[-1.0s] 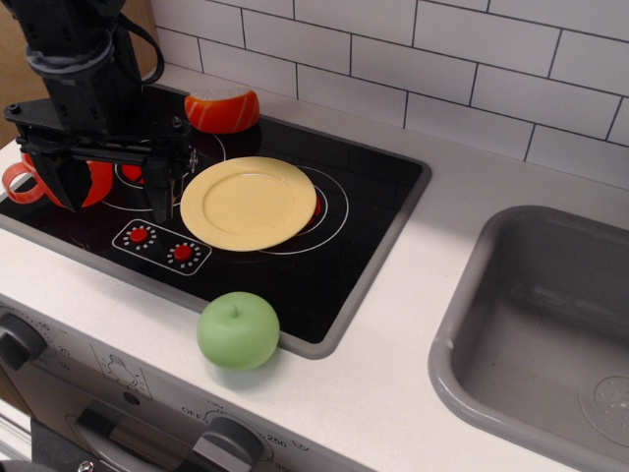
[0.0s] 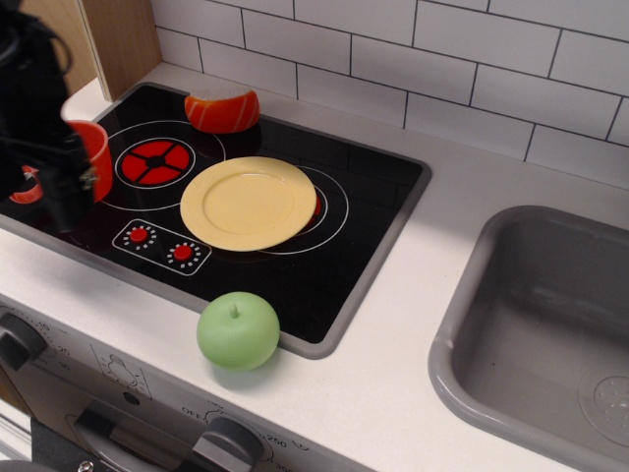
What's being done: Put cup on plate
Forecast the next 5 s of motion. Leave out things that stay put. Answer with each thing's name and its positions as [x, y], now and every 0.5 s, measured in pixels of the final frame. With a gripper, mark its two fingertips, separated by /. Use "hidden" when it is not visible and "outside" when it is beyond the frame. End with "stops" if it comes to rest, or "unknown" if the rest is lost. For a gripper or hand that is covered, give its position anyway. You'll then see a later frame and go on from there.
red cup: [64, 165] [64, 165] [64, 165] [66, 165] [78, 166] [119, 152] [192, 157] [234, 177] [243, 180] stops
black gripper: [0, 201]/[68, 230] [0, 199]/[11, 229] [0, 193]/[10, 219] [2, 204]/[25, 220] [13, 208]/[25, 216] [57, 194]/[69, 202] [125, 197]/[138, 205] [168, 214]/[184, 224] [175, 207]/[202, 227] [151, 177]/[201, 211] [138, 157]/[194, 195]

